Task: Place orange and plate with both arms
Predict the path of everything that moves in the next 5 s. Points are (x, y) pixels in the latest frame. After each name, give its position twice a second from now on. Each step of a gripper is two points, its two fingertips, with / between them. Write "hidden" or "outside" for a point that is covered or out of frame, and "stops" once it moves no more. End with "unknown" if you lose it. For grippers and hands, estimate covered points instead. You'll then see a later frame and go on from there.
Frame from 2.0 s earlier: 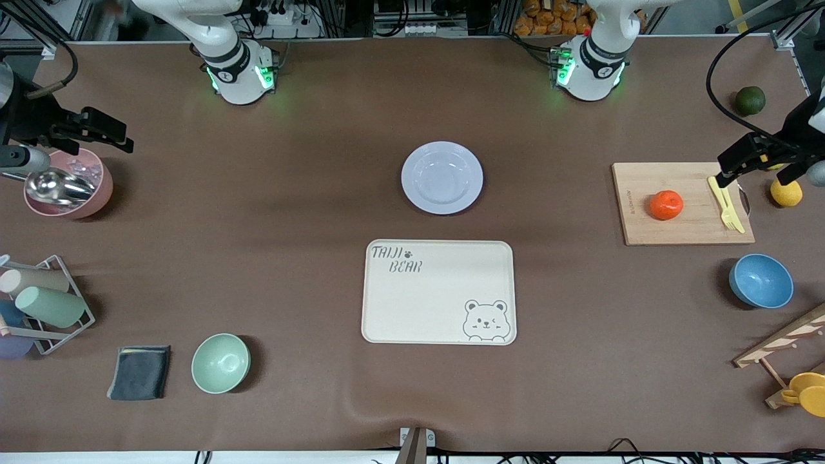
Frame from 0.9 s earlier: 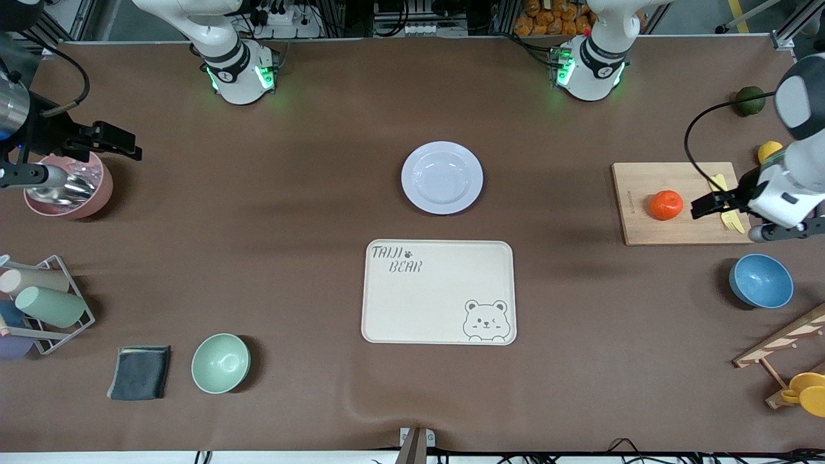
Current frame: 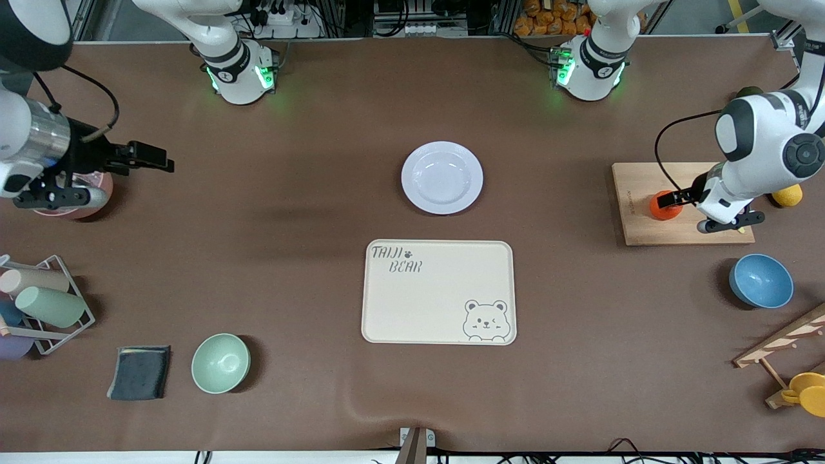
orange: (665, 205) (665, 205) (664, 205) (623, 207) (540, 192) hidden hidden hidden hidden (441, 175) (441, 175)
robot's left gripper: (660, 205)/(694, 198) (652, 209)/(684, 202) (653, 209)/(677, 205) (608, 210)/(634, 207) (497, 184)/(521, 176) (434, 168)/(456, 157) (428, 179)/(452, 166) (444, 216)/(472, 195) (545, 258)/(577, 234) (640, 262)/(682, 241) (687, 252)/(733, 237)
robot's right gripper: (130, 170)/(172, 167) (172, 174)/(206, 171) (206, 179)/(234, 177) (236, 184)/(257, 184) (268, 191)/(285, 190) (309, 193)/(321, 189) (341, 198)/(352, 194) (362, 195)/(373, 190) (379, 193)/(388, 187) (394, 188)/(404, 183) (401, 191)/(411, 187)

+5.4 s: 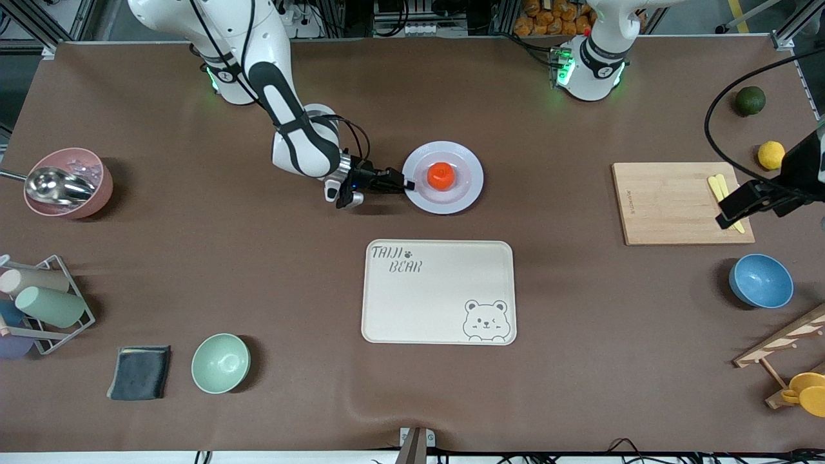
orange: (441, 175) (451, 181) (464, 188) (473, 200) (472, 234) (460, 276) (458, 288) (452, 294) stops
white plate: (442, 178) (449, 177) (454, 180) (461, 189) (458, 224) (448, 263) (446, 276) (441, 284) stops
robot's left gripper: (721, 225)/(772, 214) (720, 207)/(770, 196) (710, 194)/(761, 188) (696, 191)/(749, 187) (693, 191)/(746, 187) (690, 191)/(744, 187) stops
robot's right gripper: (408, 189)/(414, 186) (415, 185)/(416, 184) (420, 189)/(421, 189) (426, 192)/(426, 192) (418, 227)/(419, 227) (408, 267)/(409, 267) (408, 278)/(409, 278) (403, 284)/(404, 284) (402, 287)/(404, 287) (396, 287)/(400, 288) (396, 283)/(401, 286)

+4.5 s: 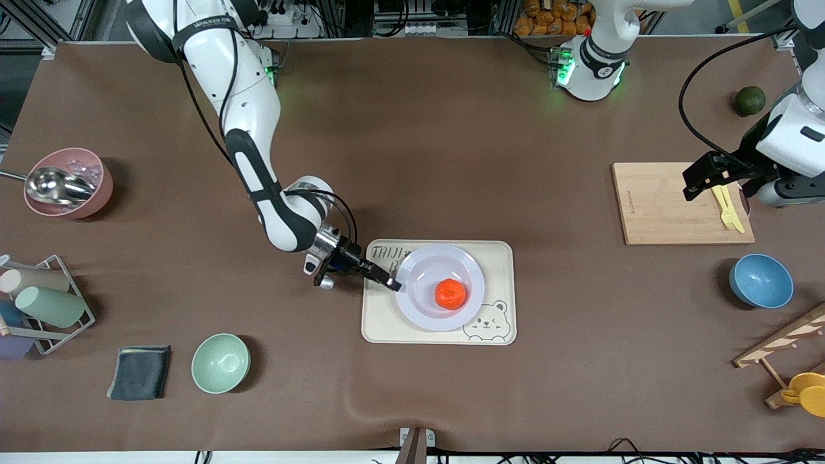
robot's right gripper: (396, 287)/(400, 288) (396, 283)/(401, 285) (385, 285)/(392, 290) (370, 283)/(379, 290) (311, 271)/(325, 281) (243, 246)/(263, 254) (189, 226)/(218, 230) (125, 199)/(165, 200) (78, 162)/(127, 163) (59, 151)/(111, 154) (53, 148)/(107, 151)

